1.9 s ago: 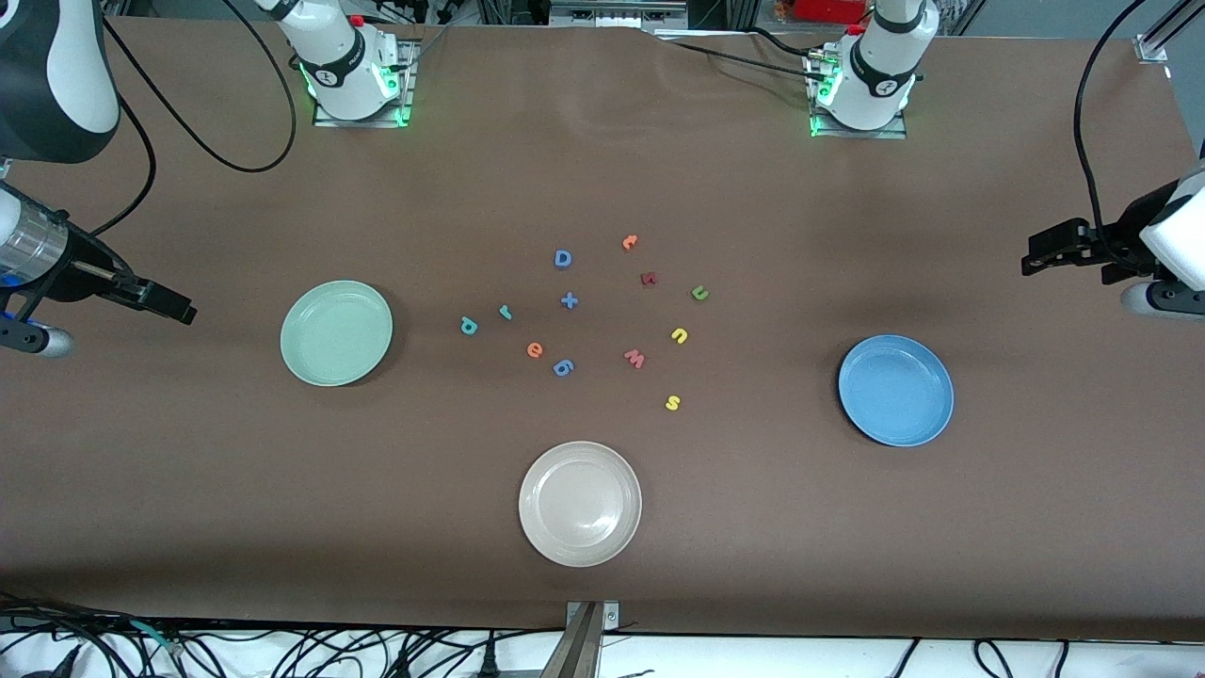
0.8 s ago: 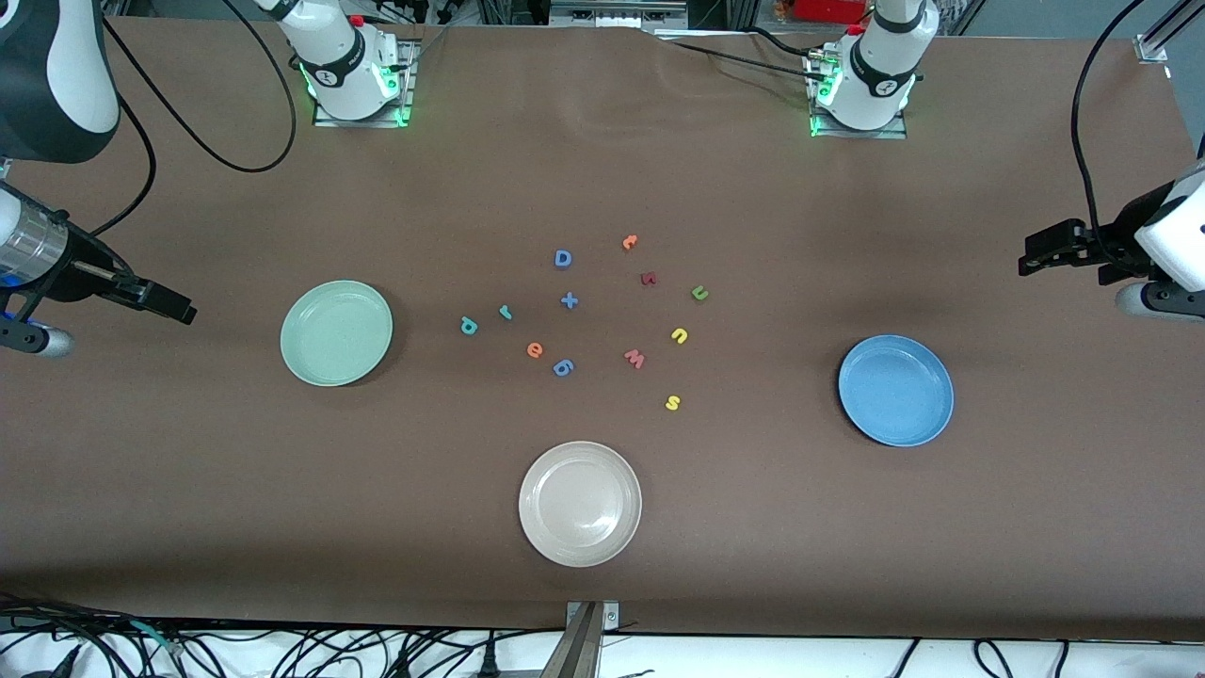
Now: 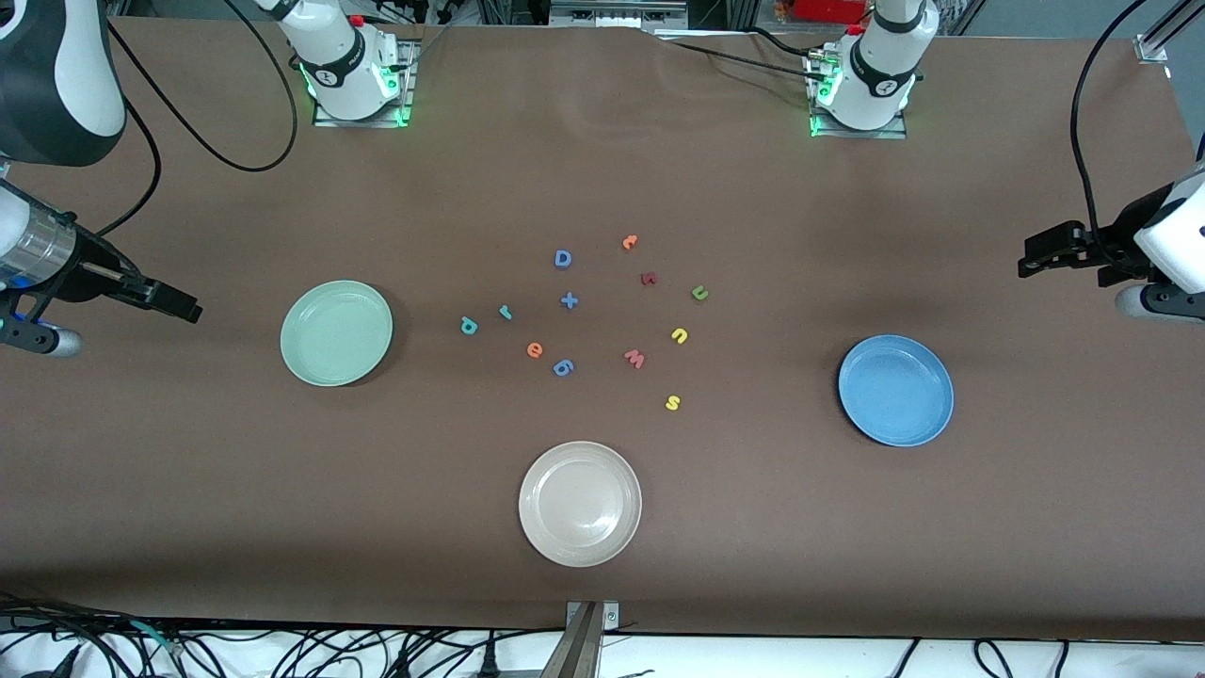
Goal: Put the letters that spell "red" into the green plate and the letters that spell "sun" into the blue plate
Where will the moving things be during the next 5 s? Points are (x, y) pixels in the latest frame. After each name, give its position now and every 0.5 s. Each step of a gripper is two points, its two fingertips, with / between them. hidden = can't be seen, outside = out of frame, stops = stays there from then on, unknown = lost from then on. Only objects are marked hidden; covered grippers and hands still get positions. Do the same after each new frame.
robot's left gripper: (1022, 269)/(1097, 278) (1019, 275)/(1092, 284) (1018, 277)/(1091, 285) (1019, 277)/(1092, 285) (1019, 277)/(1092, 285) (1023, 277)/(1097, 285) (1027, 288)/(1101, 295) (931, 345)/(992, 355) (740, 383)/(792, 397) (684, 394)/(734, 411) (654, 406)/(701, 420)
robot's right gripper: (136, 297)/(196, 316) (138, 297)/(198, 315) (139, 297)/(199, 315) (141, 296)/(201, 315) (142, 296)/(202, 314) (143, 296)/(202, 314) (143, 296)/(203, 314) (154, 295)/(213, 314) (232, 299)/(286, 323) (335, 314)/(382, 342) (421, 320)/(463, 348)

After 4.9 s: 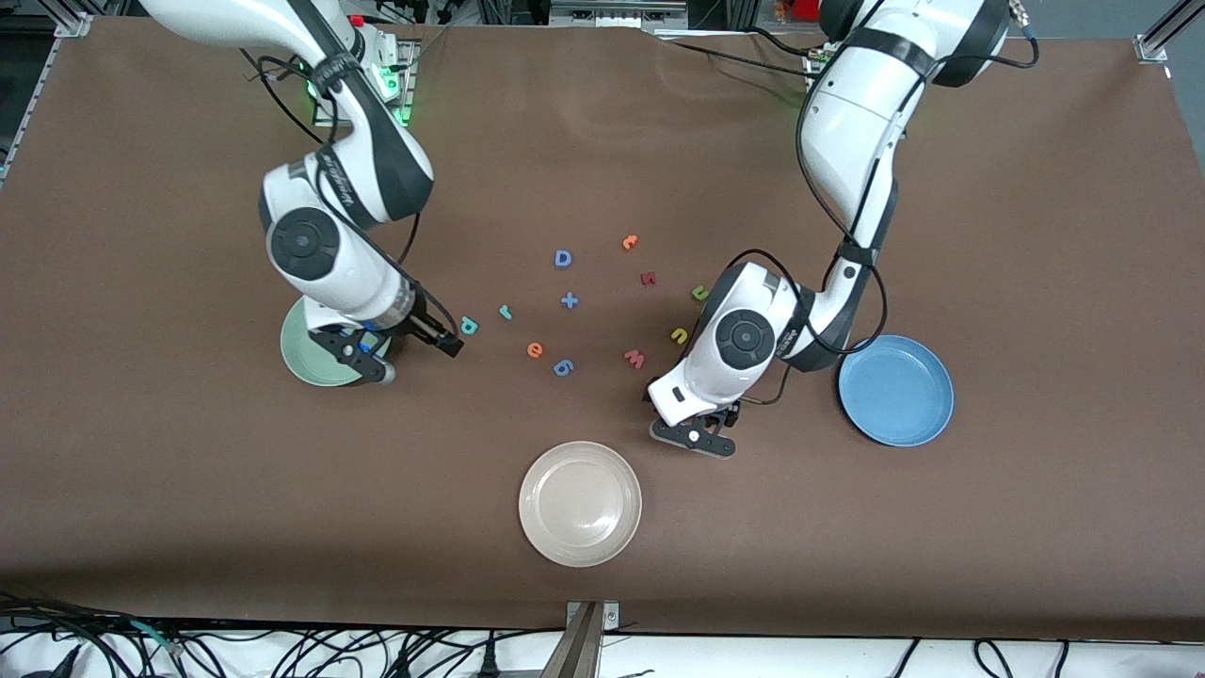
teal letter d: (469, 326) (469, 326) (469, 326) (469, 326) hidden hidden hidden hidden hidden hidden (326, 313)
robot's left gripper: (658, 406)/(705, 420) (651, 404)/(696, 418) (658, 407)/(686, 416) (670, 412)/(682, 415) (672, 411)/(680, 413) (666, 408)/(684, 412) (666, 403)/(686, 407) (667, 401)/(685, 404) (669, 400)/(683, 403) (738, 407)/(753, 409) (863, 410)/(879, 411)
robot's right gripper: (408, 317)/(451, 346) (436, 318)/(474, 346) (444, 304)/(476, 338) (450, 307)/(477, 343) (458, 307)/(481, 342) (462, 312)/(480, 341) (467, 320)/(477, 336) (467, 321)/(476, 335) (436, 316)/(447, 333) (356, 311)/(370, 326) (316, 307)/(332, 320)

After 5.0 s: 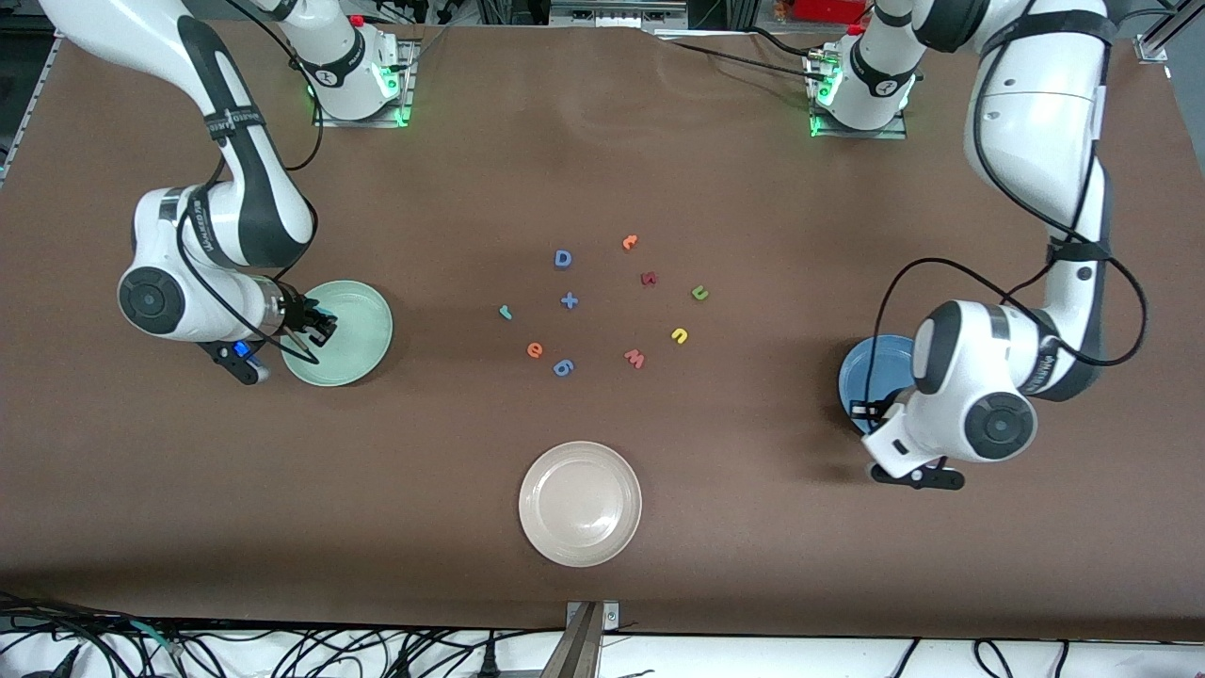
teal letter d: (326, 313) (350, 309) (358, 309) hidden (360, 309) stops
robot's left gripper: (864, 410)/(880, 411) (871, 389)/(910, 395) (772, 377)/(823, 385) (690, 358)/(739, 362) (662, 338)/(709, 338) (659, 332)/(703, 332) (665, 335)/(708, 335) (667, 334)/(701, 333) (669, 335)/(694, 334) (674, 337)/(690, 336) (691, 339)/(707, 338)
robot's right gripper: (316, 307)/(332, 320) (344, 300)/(358, 313) (343, 296)/(370, 320) (399, 292)/(428, 329) (469, 297)/(494, 334) (489, 290)/(514, 322) (487, 291)/(512, 322) (492, 298)/(515, 327) (493, 299)/(514, 326) (498, 306)/(512, 325) (501, 312)/(509, 322)

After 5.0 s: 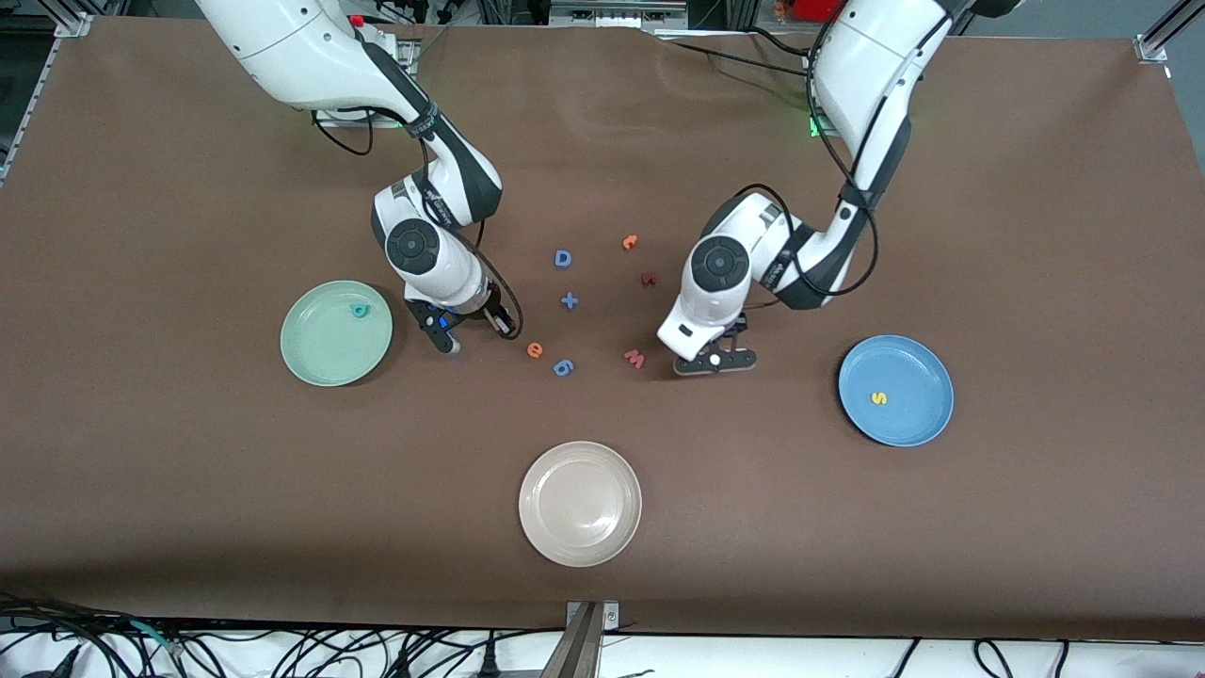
robot's left gripper: (692, 339)/(708, 338) (808, 369)/(826, 369) (888, 383)/(910, 384) (828, 383)/(880, 385) (718, 334)/(767, 330) (688, 307)/(734, 298) (688, 299)/(731, 290) (684, 297)/(720, 289) (683, 298)/(707, 292) stops
robot's right gripper: (501, 312)/(509, 323) (481, 320)/(490, 332) (366, 323)/(378, 333) (313, 314)/(326, 323) (319, 302)/(333, 312) (311, 299)/(347, 327) (394, 310)/(424, 347) (490, 323)/(518, 357) (505, 326)/(537, 354) (515, 329)/(549, 354) (513, 337)/(547, 361)

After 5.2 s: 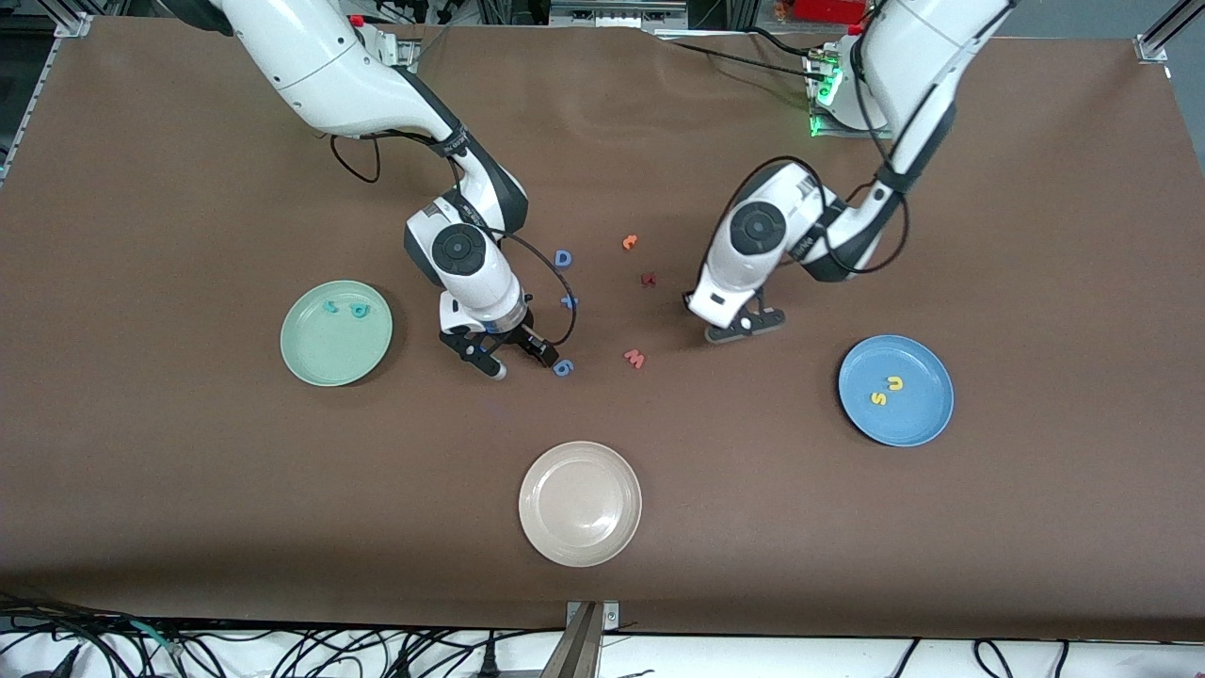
orange letter e: (535, 348) (535, 348) (535, 348) hidden hidden (348, 333) (339, 324) (347, 322) stops
robot's left gripper: (709, 309)/(722, 306) (835, 365)/(851, 364) (897, 396)/(918, 395) (918, 391)/(975, 388) (991, 359)/(1054, 361) (1062, 269)/(1136, 274) (1020, 260)/(1097, 265) stops
robot's right gripper: (515, 338)/(548, 361) (521, 343)/(544, 359) (529, 350)/(540, 358) (512, 361)/(523, 370) (457, 355)/(470, 365) (335, 332)/(349, 340) (333, 324)/(347, 331) (336, 324)/(351, 331) (301, 320)/(344, 342) (247, 323)/(297, 344) (158, 298)/(216, 315)

